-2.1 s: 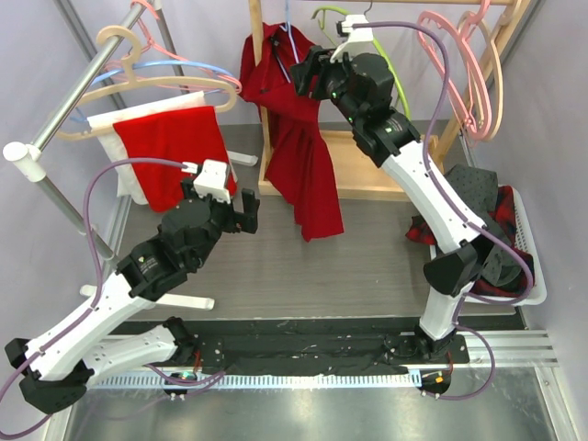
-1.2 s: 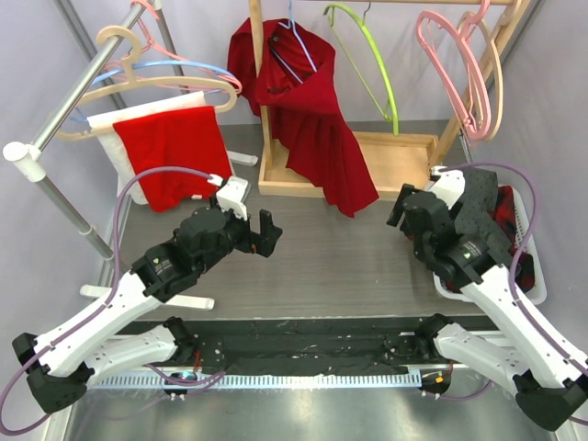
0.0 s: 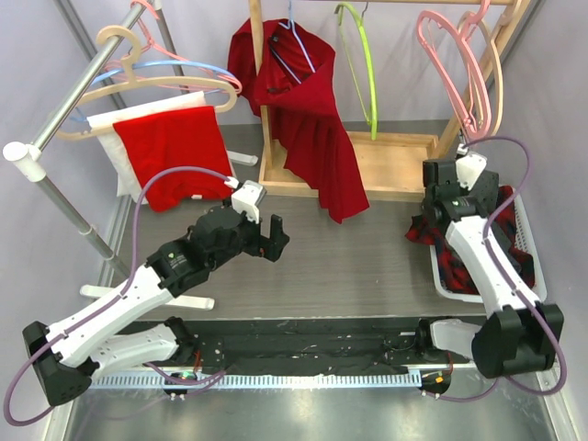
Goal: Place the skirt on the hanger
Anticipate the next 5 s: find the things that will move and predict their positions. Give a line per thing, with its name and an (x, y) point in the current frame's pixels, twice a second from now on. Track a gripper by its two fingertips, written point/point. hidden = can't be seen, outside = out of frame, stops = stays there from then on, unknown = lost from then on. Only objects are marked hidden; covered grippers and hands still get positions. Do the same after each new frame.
gray dotted skirt: (480, 217) (470, 213) (437, 181) (402, 179) (368, 230) (355, 248) (360, 241) (352, 235) (331, 235) stops
robot's left gripper: (257, 223)/(288, 237) (257, 223)/(288, 236) (252, 220)/(284, 231) (246, 217)/(280, 225) (247, 238)/(280, 242) (268, 241)/(297, 243) (280, 244)/(293, 245) (269, 243)/(269, 243) (240, 247)/(241, 247) stops
robot's right gripper: (447, 204)/(447, 204) (476, 170)/(476, 170) (466, 102)/(467, 102) (430, 74)/(430, 74) (380, 215)/(380, 215) (400, 187)/(401, 187) (399, 168)/(400, 168) (394, 156)/(395, 157) (373, 158)/(391, 165) (358, 274)/(371, 277) (353, 295)/(362, 297)

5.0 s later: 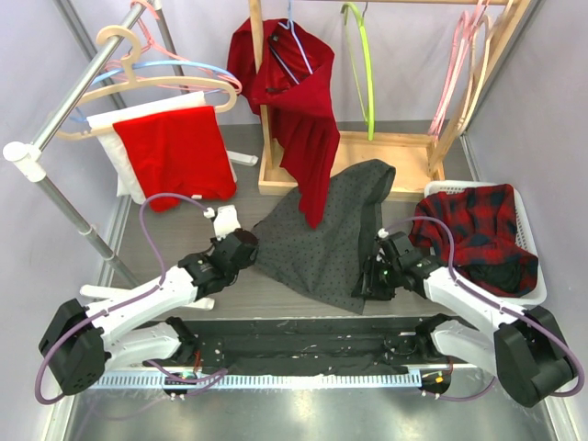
gray dotted skirt: (331, 235) (329, 232) (318, 214) (325, 227) (327, 210) (331, 229) (315, 257) (312, 260) (311, 261) (312, 262) (320, 262)
robot's left gripper: (241, 249)/(241, 249) (238, 246)/(239, 246) (223, 206)/(224, 206) (216, 190)/(217, 190) (214, 178)/(214, 178) (209, 176)/(210, 176) (248, 203)/(248, 203) (236, 184)/(255, 180) (230, 204)/(251, 198) (233, 233)/(253, 227) (234, 240)/(254, 234)
robot's right gripper: (353, 295)/(363, 298) (360, 269)/(360, 269) (404, 182)/(404, 182) (425, 148)/(425, 148) (427, 150)/(427, 150) (455, 158)/(455, 158) (377, 173)/(377, 173) (364, 159)/(379, 163) (353, 217)/(361, 218) (345, 264)/(347, 265) (374, 269)/(377, 270)

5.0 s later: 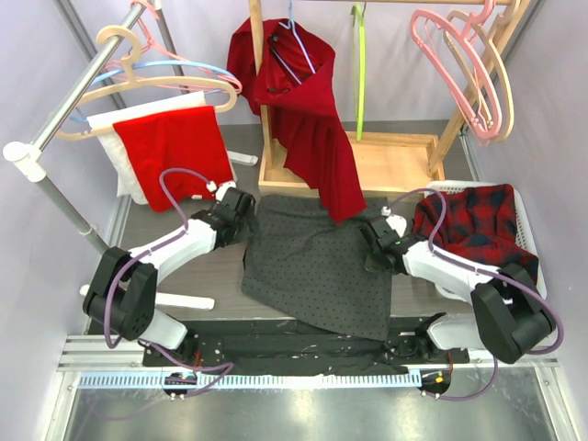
robot's left gripper: (234, 238)/(254, 232) (237, 264)/(257, 257) (243, 284)/(258, 277) (258, 285)/(258, 285) (246, 278)/(259, 275) (227, 287)/(247, 280) (237, 299)/(246, 295) (243, 299)/(243, 299) (247, 298)/(247, 298) stops
robot's right gripper: (372, 268)/(375, 269) (366, 244)/(373, 246) (354, 252)/(361, 254) (362, 248)/(368, 251) (372, 219)/(378, 221) (374, 224)/(383, 228) (369, 240)/(379, 244) (377, 244)/(377, 244) (400, 250)/(400, 250) (388, 227)/(401, 234) (380, 208)/(385, 211)

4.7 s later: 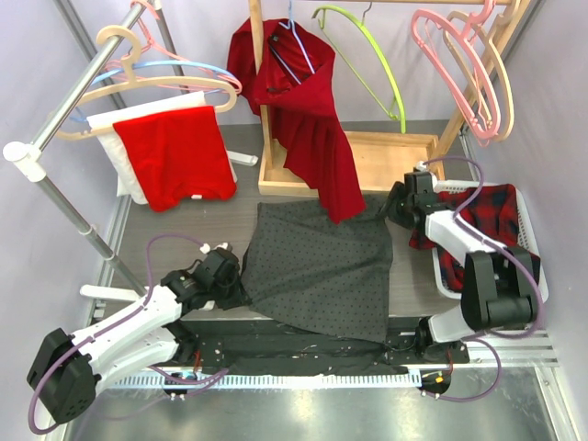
robot's left gripper: (249, 301)/(249, 301) (248, 302)/(249, 302) (248, 307)/(253, 306) (240, 262)/(267, 255) (251, 234)/(267, 229) (271, 224)/(271, 224) (286, 216)/(288, 215) (254, 239)/(271, 230) (249, 263)/(260, 257) (258, 263)/(259, 262) (259, 263)/(260, 262)
robot's right gripper: (382, 212)/(395, 219) (382, 201)/(382, 201) (386, 157)/(389, 158) (383, 179)/(396, 184) (363, 246)/(376, 250) (369, 264)/(382, 268) (371, 267)/(383, 271) (370, 266)/(382, 270) (369, 268)/(381, 272) (372, 274)/(383, 277) (377, 275)/(384, 277)

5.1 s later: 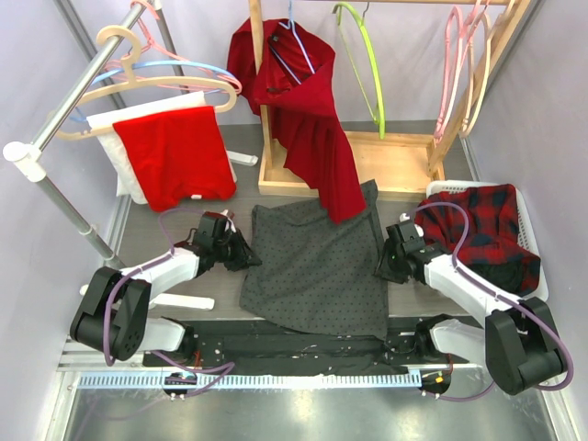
robot's left gripper: (259, 263)/(260, 262) (259, 263)/(260, 262) (259, 263)/(260, 262) (253, 260)/(268, 252) (245, 272)/(262, 263) (252, 288)/(265, 280) (273, 289)/(274, 289) (266, 313)/(266, 313) (242, 273)/(269, 264) (251, 242)/(270, 235) (253, 225)/(267, 218)
robot's right gripper: (376, 275)/(384, 278) (381, 277)/(381, 277) (393, 272)/(393, 272) (401, 278)/(402, 279) (391, 264)/(403, 270) (384, 261)/(395, 267) (375, 261)/(386, 265) (371, 249)/(380, 252) (366, 240)/(378, 244) (336, 256)/(347, 257) (324, 254)/(334, 254)

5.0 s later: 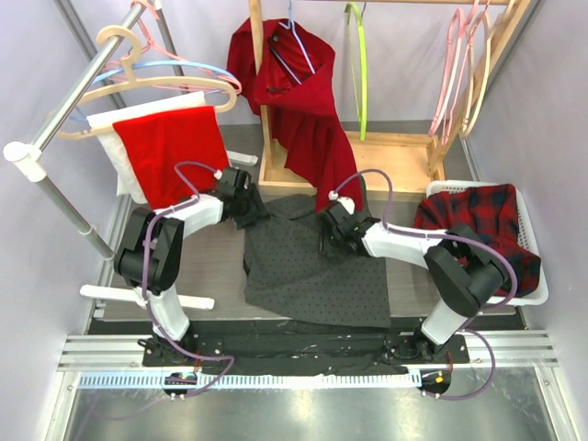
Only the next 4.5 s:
robot's left gripper: (253, 224)/(267, 216) (256, 215)/(273, 207) (257, 216)/(274, 208) (258, 216)/(274, 208) (259, 216)/(273, 209) (253, 219)/(274, 209) (252, 254)/(270, 247) (253, 258)/(267, 254) (258, 254)/(258, 254) (278, 247)/(279, 247)
robot's right gripper: (324, 251)/(334, 251) (331, 240)/(343, 240) (294, 280)/(297, 278) (263, 277)/(264, 276) (268, 313)/(269, 312) (276, 300)/(284, 295) (295, 291)/(304, 287) (299, 290)/(308, 286) (304, 288)/(313, 284) (310, 284)/(318, 282)

